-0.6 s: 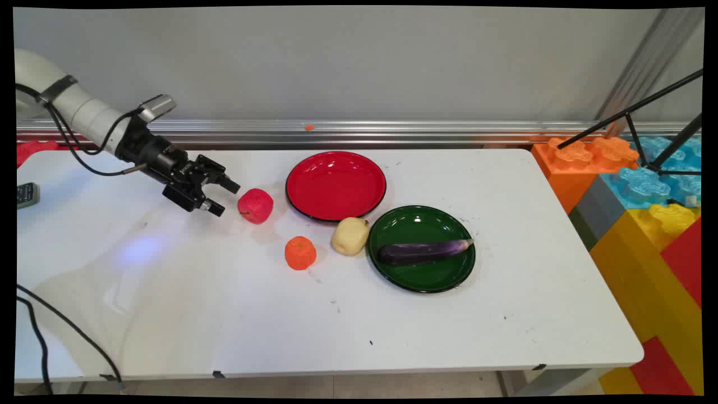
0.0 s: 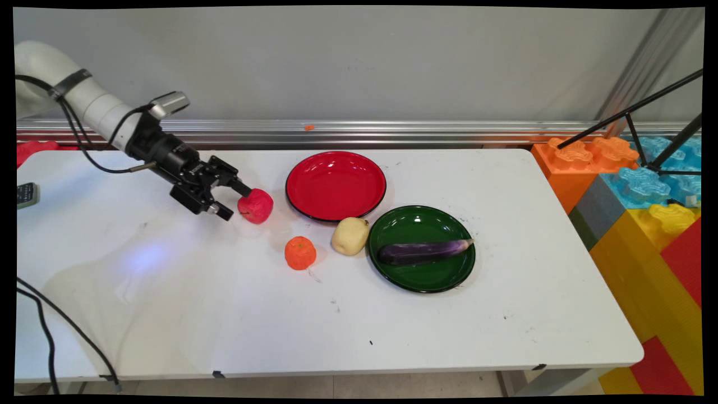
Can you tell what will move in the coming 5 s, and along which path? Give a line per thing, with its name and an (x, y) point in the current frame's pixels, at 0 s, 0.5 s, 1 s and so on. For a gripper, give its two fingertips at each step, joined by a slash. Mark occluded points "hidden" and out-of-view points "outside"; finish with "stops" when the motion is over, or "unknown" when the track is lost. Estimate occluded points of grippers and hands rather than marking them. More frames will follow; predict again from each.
black robot gripper: (247, 192)/(230, 215) (276, 193)/(259, 217) (305, 195)/(288, 219) (334, 202)/(319, 226) (362, 209)/(351, 234) (380, 219)/(369, 245) (389, 229)/(378, 257) (395, 237)/(383, 265) (400, 240)/(387, 267) (404, 242)/(392, 266) (405, 244)/(397, 259)

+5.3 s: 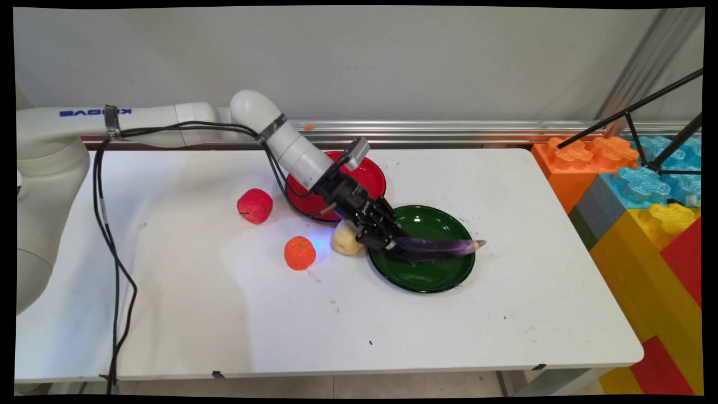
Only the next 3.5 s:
purple eggplant: (431, 248) (436, 232) (417, 232) (377, 242) (340, 258) (309, 276) (294, 287) (292, 292)
black robot gripper: (407, 237)/(401, 252) (409, 222)/(403, 238) (387, 219)/(380, 235) (347, 226)/(337, 243) (312, 240)/(298, 256) (284, 256)/(269, 272) (273, 264)/(254, 282) (277, 264)/(253, 286)

